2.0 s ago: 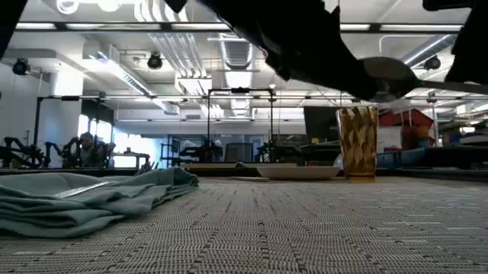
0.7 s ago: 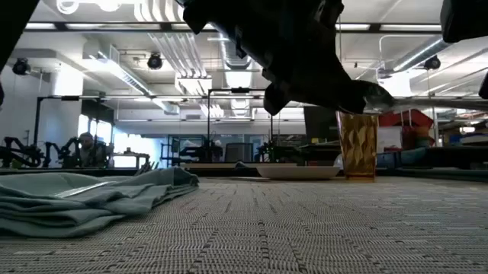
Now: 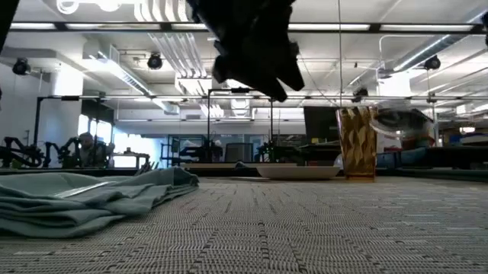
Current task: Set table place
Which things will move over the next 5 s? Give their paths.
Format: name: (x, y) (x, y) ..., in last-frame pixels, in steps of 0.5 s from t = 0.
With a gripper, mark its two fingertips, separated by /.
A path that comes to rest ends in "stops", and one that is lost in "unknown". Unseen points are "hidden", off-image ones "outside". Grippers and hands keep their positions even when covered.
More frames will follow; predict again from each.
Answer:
metal spoon: (423, 125) (432, 166) (433, 165) (439, 178) (447, 182) (458, 180) stops
left gripper: (283, 100)/(300, 88) (284, 94)/(298, 86) (289, 90)/(301, 81) (293, 86)/(306, 77) (295, 84)/(309, 75) (295, 84)/(309, 75) (275, 77)/(287, 68) (232, 76)/(240, 70) (207, 96)/(215, 92) (194, 108)/(200, 103) (180, 120)/(186, 115)
right gripper: outside outside outside outside outside outside outside (334, 94)/(330, 87) (287, 116)/(281, 111) (264, 137)/(260, 132) (241, 158)/(239, 154)

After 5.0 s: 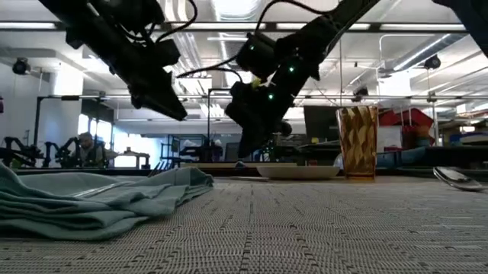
metal spoon: (458, 180) (458, 180) (458, 180) (458, 180) (469, 180) (473, 180) stops
metal table knife: (244, 179) (244, 179) (244, 179) (246, 179) (260, 180) (268, 181) (268, 181) (268, 181) (267, 181) (265, 181) (262, 181)
right gripper: (241, 158)/(239, 154) (250, 171)/(248, 168) (257, 179)/(255, 176) (262, 179)/(259, 177) (265, 166)/(261, 163) (258, 157)/(255, 153) (246, 168)/(242, 163) (242, 180)/(239, 175) (244, 183)/(241, 179) (242, 183)/(239, 179) (237, 182)/(234, 179)

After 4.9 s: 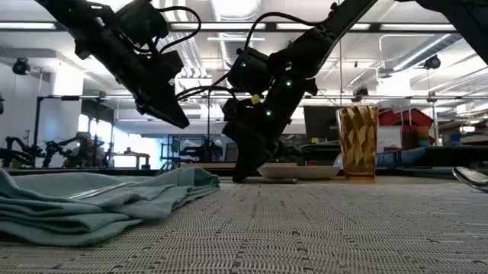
metal table knife: (261, 180) (264, 181) (268, 181) (269, 181) (268, 181) (267, 181) (266, 181) (273, 181) stops
left gripper: (183, 128)/(189, 123) (184, 128)/(190, 123) (184, 128)/(190, 123) (184, 128)/(190, 123) (185, 128)/(191, 123) (185, 128)/(191, 123) (185, 128)/(192, 122) (186, 126)/(192, 121) (196, 138)/(202, 133) (211, 162)/(217, 159) (209, 176)/(217, 173)
right gripper: (236, 182)/(233, 179) (238, 181)/(235, 178) (237, 170)/(232, 166) (235, 178)/(230, 174) (235, 182)/(230, 179) (235, 182)/(230, 180) (235, 181)/(231, 179) (239, 172)/(235, 169) (250, 168)/(246, 165) (268, 177)/(264, 173) (275, 183)/(270, 180)

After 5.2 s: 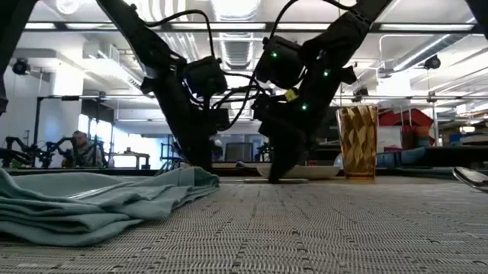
metal table knife: (270, 181) (265, 180) (259, 180) (254, 180) (249, 180) (244, 180) (237, 180) hidden (213, 180) stops
left gripper: (203, 177)/(210, 176) (198, 177)/(205, 175) (196, 177)/(203, 176) (197, 175)/(204, 173) (204, 170)/(210, 168) (207, 168)/(213, 165) (202, 177)/(210, 176) (206, 177)/(213, 175) (213, 177)/(220, 174) stops
right gripper: (274, 183)/(269, 180) (263, 176)/(258, 173) (259, 180)/(254, 177) (254, 179)/(250, 176) (249, 169)/(245, 166) (245, 165)/(241, 162) (239, 181)/(235, 178) (226, 177)/(222, 174) (250, 170)/(245, 167) (252, 170)/(247, 167) (248, 171)/(244, 168)

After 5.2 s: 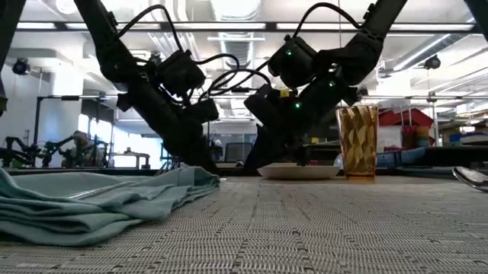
metal table knife: (213, 180) (213, 180) (216, 180) (218, 180) (219, 180) (223, 180) (222, 180) (213, 180) hidden hidden hidden
left gripper: (213, 177)/(220, 174) (223, 167)/(228, 164) (213, 179)/(220, 177) (222, 178)/(228, 176) (227, 178)/(233, 175) (210, 178)/(217, 175) (191, 177)/(199, 176) (190, 177)/(198, 176) (190, 177)/(198, 176) (188, 177)/(196, 176) (197, 177)/(204, 175)
right gripper: (246, 172)/(242, 169) (228, 167)/(223, 164) (230, 182)/(225, 177) (232, 182)/(228, 178) (233, 182)/(230, 178) (237, 182)/(233, 178) (234, 181)/(230, 178) (236, 177)/(231, 173) (250, 175)/(245, 172) (238, 182)/(234, 179) (229, 180)/(224, 177)

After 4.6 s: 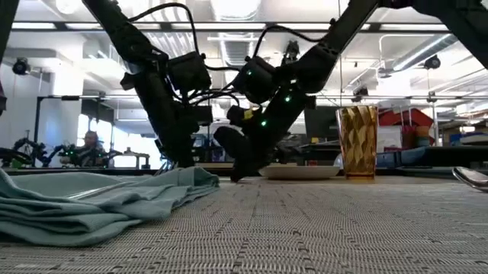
white plate: (298, 173) (298, 173) (298, 173) (298, 173) (298, 173) (298, 173) (298, 173) (298, 173) (298, 171) (299, 165) (300, 160)
left gripper: (188, 177)/(196, 176) (199, 177)/(206, 175) (213, 155)/(219, 151) (208, 164)/(217, 161) (203, 174)/(214, 171) (199, 177)/(211, 175) (195, 177)/(206, 175) (193, 177)/(203, 175) (197, 177)/(207, 175) stops
right gripper: (235, 182)/(230, 179) (227, 180)/(223, 177) (226, 159)/(221, 155) (223, 167)/(217, 163) (220, 174)/(212, 171) (220, 176)/(212, 173) (222, 175)/(215, 171) (224, 175)/(217, 170) (228, 179)/(220, 174) (229, 179)/(214, 172) (226, 179)/(212, 172)

